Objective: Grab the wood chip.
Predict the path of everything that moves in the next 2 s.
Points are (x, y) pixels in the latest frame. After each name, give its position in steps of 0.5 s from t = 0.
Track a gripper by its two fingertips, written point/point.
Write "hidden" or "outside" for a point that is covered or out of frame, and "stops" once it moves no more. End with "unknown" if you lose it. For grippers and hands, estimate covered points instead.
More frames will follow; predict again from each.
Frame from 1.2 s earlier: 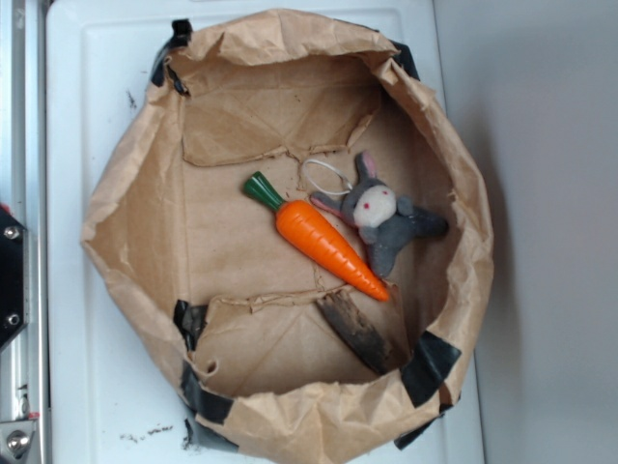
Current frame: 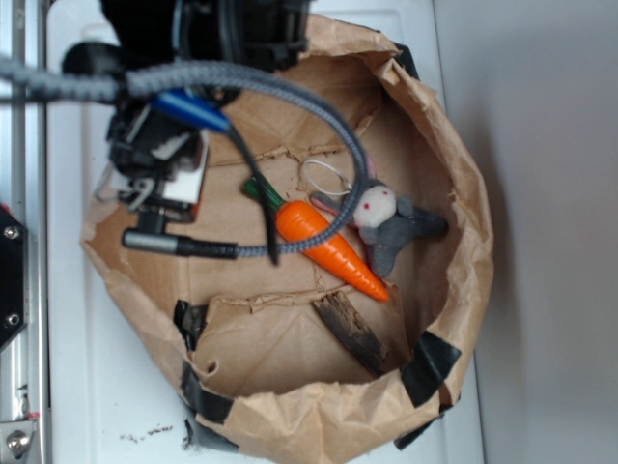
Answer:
orange toy carrot: (320, 240) (320, 240) (320, 240) (310, 229) (293, 209)
gray plush bunny: (384, 217) (384, 217) (384, 217) (381, 219) (371, 214)
black robot gripper: outside (291, 91)/(252, 174) (334, 219)/(304, 316) (345, 281)/(324, 369) (327, 287)/(315, 344)

